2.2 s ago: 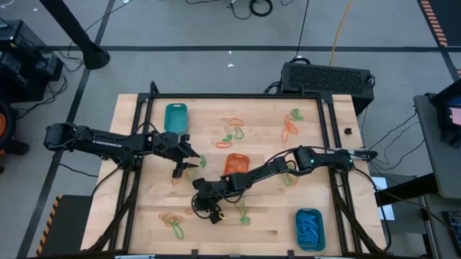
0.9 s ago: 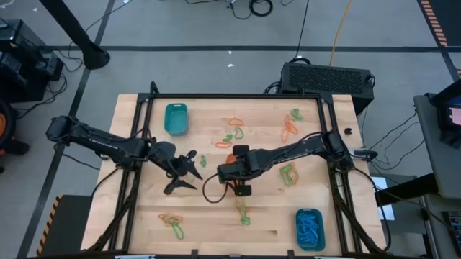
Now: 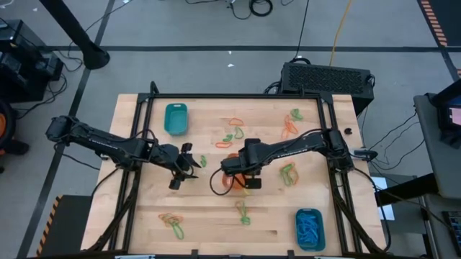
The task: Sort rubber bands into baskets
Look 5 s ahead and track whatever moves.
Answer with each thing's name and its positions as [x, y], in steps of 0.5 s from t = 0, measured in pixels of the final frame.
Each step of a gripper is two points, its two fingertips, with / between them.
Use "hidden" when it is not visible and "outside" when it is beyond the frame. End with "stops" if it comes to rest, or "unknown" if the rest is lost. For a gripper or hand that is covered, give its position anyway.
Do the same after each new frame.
green rubber band: [287, 169] [287, 169] [287, 169] [287, 169] [287, 169] hidden hidden hidden hidden hidden [288, 142]
robot's left gripper: [201, 168]/[198, 178] [198, 166]/[196, 176] [202, 161]/[200, 171] [204, 160]/[202, 170] [204, 161]/[202, 170] [204, 161]/[202, 170] [204, 161]/[202, 170] [204, 161]/[202, 170] [206, 156]/[204, 166] [200, 140]/[200, 149] [199, 140]/[199, 150]
robot's right gripper: [252, 166]/[252, 162] [269, 164]/[269, 159] [286, 164]/[288, 160] [293, 160]/[295, 156] [292, 163]/[294, 159] [293, 163]/[293, 163] [291, 138]/[292, 138] [261, 137]/[261, 137] [240, 155]/[240, 155] [234, 167]/[234, 167] [235, 171]/[235, 170]

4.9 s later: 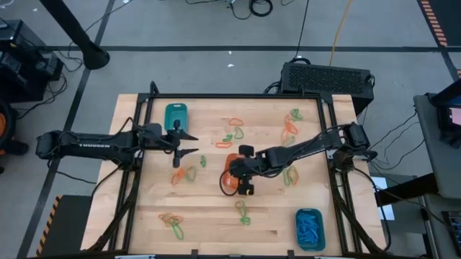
orange rubber band: [179, 173] [179, 173] [179, 173] [179, 173] [179, 173] [188, 170] [203, 165] [212, 166] [214, 162] stops
green rubber band: [191, 174] [191, 174] [191, 174] [191, 174] [191, 174] [195, 174] [202, 173] stops
robot's left gripper: [199, 140]/[199, 150] [198, 140]/[199, 150] [198, 149]/[197, 158] [187, 153]/[188, 161] [184, 161]/[186, 169] [189, 165]/[189, 165] [205, 162]/[205, 162] [212, 163]/[212, 163] [215, 156]/[215, 156] [216, 155]/[216, 155] [215, 153]/[215, 159]
robot's right gripper: [234, 172]/[235, 171] [236, 169]/[237, 165] [228, 167]/[229, 161] [228, 167]/[228, 161] [228, 167]/[229, 160] [230, 168]/[230, 162] [222, 168]/[222, 161] [216, 167]/[217, 158] [213, 167]/[216, 153] [212, 160]/[215, 151] [217, 155]/[217, 155]

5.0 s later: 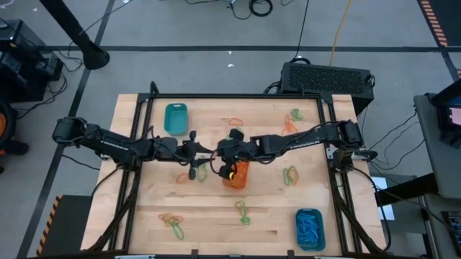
orange rubber band: [215, 159] [225, 167] [231, 172] [232, 172] [233, 171] hidden [235, 170] stops
orange rubber band: [175, 219] [175, 219] [175, 219] [175, 219] hidden hidden hidden hidden hidden [192, 206] [198, 202]
robot's left gripper: [215, 153]/[215, 159] [210, 158]/[210, 168] [195, 191]/[192, 199] [178, 207]/[177, 215] [182, 214]/[181, 222] [178, 222]/[177, 224] [189, 225]/[189, 226] [183, 218]/[183, 218] [183, 207]/[183, 208] [193, 201]/[193, 201] [198, 196]/[198, 196]
robot's right gripper: [217, 155]/[217, 155] [238, 167]/[238, 167] [237, 171]/[237, 170] [236, 173]/[237, 168] [233, 178]/[235, 171] [234, 189]/[236, 182] [228, 191]/[230, 183] [221, 195]/[222, 187] [211, 203]/[211, 195] [203, 211]/[202, 202] [196, 212]/[195, 198]

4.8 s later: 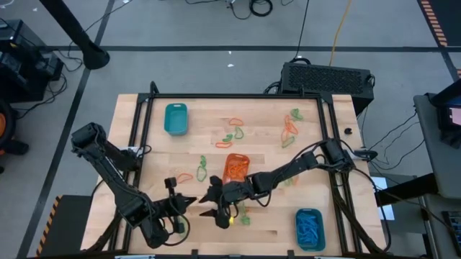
orange rubber band: [197, 203] [200, 201] [200, 201] [199, 201] [201, 201] [203, 201] [208, 198] [230, 173] [233, 171] stops
robot's left gripper: [197, 198]/[197, 198] [199, 195]/[199, 196] [199, 195]/[199, 196] [199, 195]/[199, 196] [200, 193]/[200, 194] [200, 193]/[200, 194] [196, 191]/[197, 199] [177, 165]/[180, 174] [197, 160]/[198, 170] [200, 166]/[198, 177] [200, 166]/[198, 177]
robot's right gripper: [200, 214]/[199, 203] [196, 211]/[195, 198] [198, 200]/[198, 199] [200, 210]/[199, 204] [196, 213]/[195, 199] [196, 203]/[196, 201] [208, 198]/[208, 198] [239, 170]/[239, 170] [239, 170]/[239, 170] [239, 171]/[241, 167] [247, 171]/[250, 165]

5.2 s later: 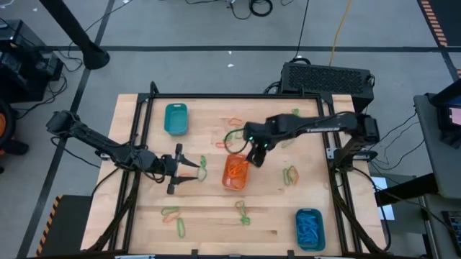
orange rubber band: hidden hidden [285, 135] [284, 135] [282, 135] [282, 135] hidden hidden hidden hidden [238, 169]
robot's right gripper: [255, 154]/[258, 148] [278, 133]/[284, 129] [282, 136]/[288, 133] [282, 137]/[285, 136] [279, 133]/[279, 133] [276, 134]/[277, 134] [275, 142]/[281, 139] [279, 141]/[280, 141] [281, 139]/[281, 139] [255, 159]/[255, 159] [237, 171]/[237, 171]

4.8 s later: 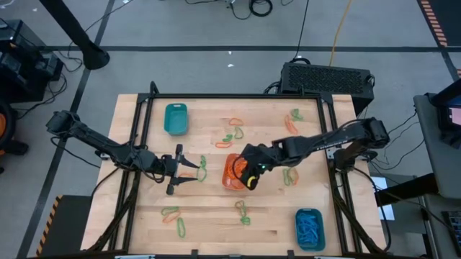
orange rubber band: [236, 122] [236, 122] hidden hidden hidden hidden hidden hidden hidden [231, 169] [231, 172]
robot's left gripper: [200, 168]/[198, 179] [200, 169]/[198, 179] [200, 168]/[198, 179] [200, 167]/[198, 178] [200, 167]/[198, 178] [202, 162]/[200, 172] [202, 161]/[200, 171] [202, 161]/[200, 172] [202, 161]/[200, 171] [199, 155]/[199, 165] [199, 155]/[199, 165]
robot's right gripper: [243, 171]/[243, 171] [235, 173]/[236, 173] [237, 182]/[240, 178] [228, 144]/[231, 141] [231, 123]/[235, 118] [238, 123]/[243, 119] [240, 121]/[240, 121] [235, 125]/[235, 125] [235, 158]/[235, 158] [239, 169]/[239, 169] [237, 173]/[238, 169]

